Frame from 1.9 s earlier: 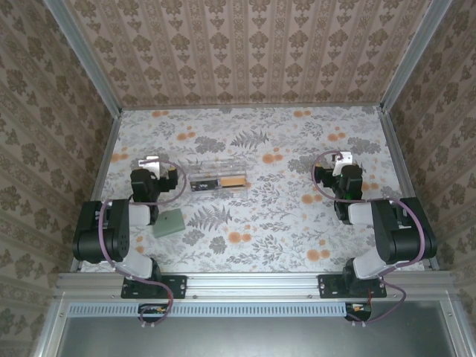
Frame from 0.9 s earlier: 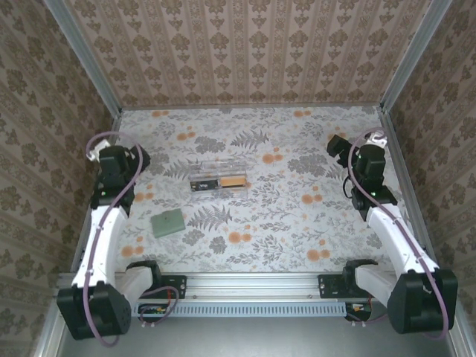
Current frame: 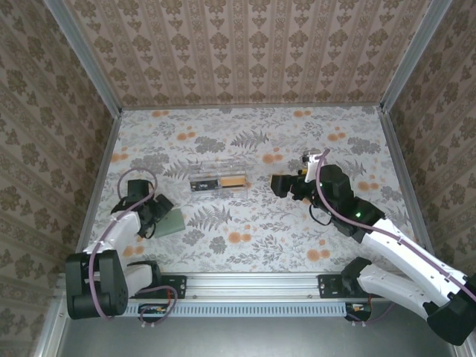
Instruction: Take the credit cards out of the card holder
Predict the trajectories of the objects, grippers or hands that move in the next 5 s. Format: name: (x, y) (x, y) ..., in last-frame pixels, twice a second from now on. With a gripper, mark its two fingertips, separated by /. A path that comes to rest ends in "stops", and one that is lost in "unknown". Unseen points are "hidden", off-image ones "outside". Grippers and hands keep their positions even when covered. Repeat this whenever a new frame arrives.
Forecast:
green card holder: (168, 223) (203, 223) (226, 224) (233, 225) (232, 225) (232, 225) (233, 224) (239, 224) (246, 224) (255, 226) (261, 228)
robot's left gripper: (147, 226)/(166, 207) (181, 221)/(204, 211) (221, 209)/(245, 203) (176, 200)/(200, 188) (160, 211)/(183, 198) (160, 215)/(184, 201) (161, 216)/(185, 203) (175, 222)/(198, 211) (174, 221)/(197, 210) (182, 220)/(207, 212) (192, 214)/(217, 208)
robot's right gripper: (274, 175)/(298, 172) (279, 175)/(305, 172) (283, 186)/(310, 182) (253, 218)/(267, 207) (232, 229)/(239, 219) (232, 227)/(238, 218) (234, 221)/(234, 220) (232, 220)/(241, 210) (234, 216)/(244, 208) (260, 224)/(272, 219) (256, 223)/(267, 216)

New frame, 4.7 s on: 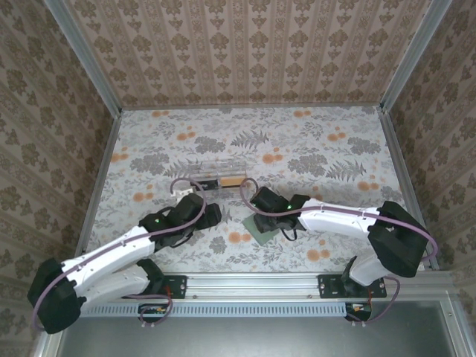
green card holder: (261, 228) (261, 228) (261, 227) (257, 227) (254, 227) (250, 227) (253, 226) (255, 225) (252, 225) stops
robot's left gripper: (189, 217)/(214, 211) (191, 213)/(217, 207) (189, 212)/(214, 205) (214, 217)/(221, 215) (239, 221)/(239, 221) (242, 220)/(242, 220) (242, 222)/(242, 222) (243, 222)/(243, 222) (235, 224)/(235, 224) (204, 221)/(210, 218) (200, 225)/(207, 222)
robot's right gripper: (261, 222)/(273, 216) (259, 227)/(269, 220) (264, 222)/(264, 222) (258, 222)/(258, 222) (252, 223)/(253, 223) (253, 224)/(253, 224) (257, 220)/(258, 220) (270, 212)/(271, 212) (256, 222)/(265, 218) (243, 225)/(253, 217) (248, 224)/(254, 218)

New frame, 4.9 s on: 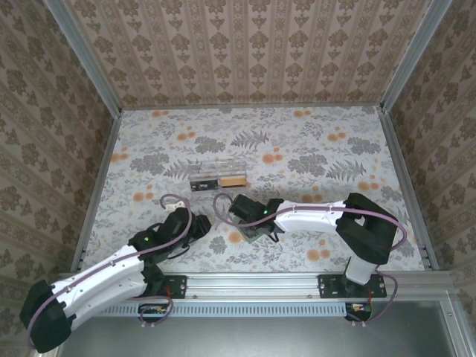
green card holder: (249, 226) (248, 225) (242, 232) (246, 229) (251, 227) (251, 227) (254, 224) (262, 213) (267, 216) stops
robot's left gripper: (200, 224)/(207, 221) (207, 225)/(213, 223) (232, 222)/(233, 222) (236, 223)/(236, 223) (241, 221)/(241, 221) (246, 220)/(246, 220) (226, 216)/(239, 212) (207, 209)/(222, 205) (214, 217)/(229, 214) (226, 213)/(242, 212) (232, 213)/(246, 212)
robot's right gripper: (247, 225)/(255, 218) (249, 221)/(249, 220) (242, 226)/(243, 226) (244, 225)/(245, 225) (253, 219)/(254, 219) (266, 210)/(267, 210) (265, 208)/(265, 208) (259, 199)/(259, 199) (285, 199)/(286, 199) (297, 206)/(308, 208) (281, 196)/(294, 195)

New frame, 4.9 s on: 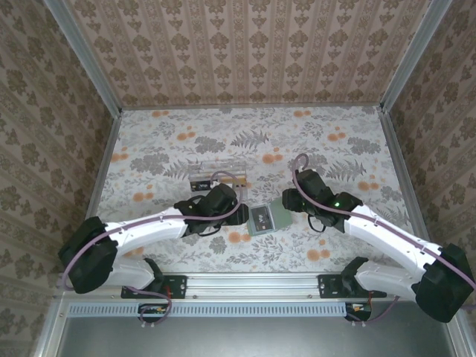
robot's left gripper: (231, 213)/(245, 213) (235, 213)/(245, 213) (248, 216)/(249, 216) (253, 219)/(253, 219) (253, 219)/(253, 219) (253, 219)/(253, 219) (252, 219)/(252, 219) (252, 219)/(252, 219) (250, 220)/(251, 220) (255, 216)/(255, 216) (256, 218)/(256, 218)
robot's right gripper: (287, 196)/(300, 196) (268, 205)/(272, 204) (271, 216)/(276, 217) (268, 215)/(273, 216) (269, 215)/(274, 216) (268, 216)/(271, 217) (269, 217)/(269, 217) (273, 215)/(274, 215) stops

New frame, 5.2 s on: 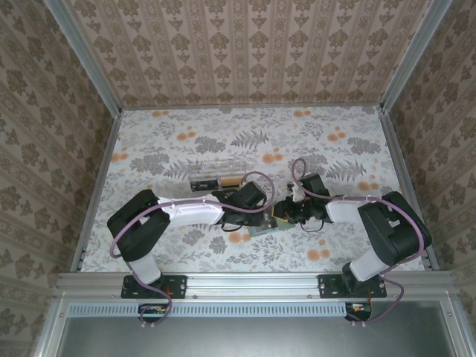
black credit card: (268, 218) (268, 218) (281, 212) (284, 200) (257, 189) (217, 183) (204, 183) hidden hidden hidden hidden
robot's left gripper: (256, 218)/(256, 218) (256, 218)/(256, 218) (255, 218)/(255, 218) (249, 209)/(258, 210) (182, 193)/(207, 190) (154, 203)/(180, 199) (146, 204)/(173, 199) (142, 206)/(169, 201) stops
robot's right gripper: (271, 214)/(274, 216) (274, 215)/(274, 216) (287, 209)/(288, 210) (299, 201)/(299, 201) (261, 181)/(261, 181) (222, 185)/(223, 184) (209, 185)/(209, 184) (205, 185)/(205, 185) (204, 185)/(204, 184) (204, 183)/(204, 182) (204, 185)/(204, 179)

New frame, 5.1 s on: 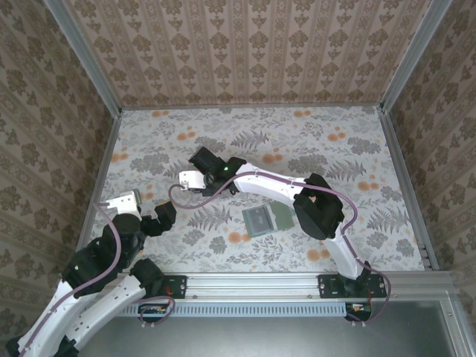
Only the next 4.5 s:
robot's left gripper: (141, 207)/(168, 202) (144, 206)/(171, 202) (190, 211)/(212, 208) (213, 216)/(234, 214) (220, 216)/(238, 214) (235, 214)/(243, 214) (240, 216)/(250, 215) (243, 215)/(255, 214) (247, 215)/(260, 214) (243, 214)/(257, 213)
robot's right gripper: (205, 184)/(204, 178) (207, 183)/(208, 175) (248, 182)/(254, 178) (282, 216)/(289, 215) (272, 225)/(278, 225) (269, 214)/(276, 214) (271, 216)/(278, 216) (270, 216)/(277, 216) (270, 217)/(277, 217) (280, 214)/(287, 214)

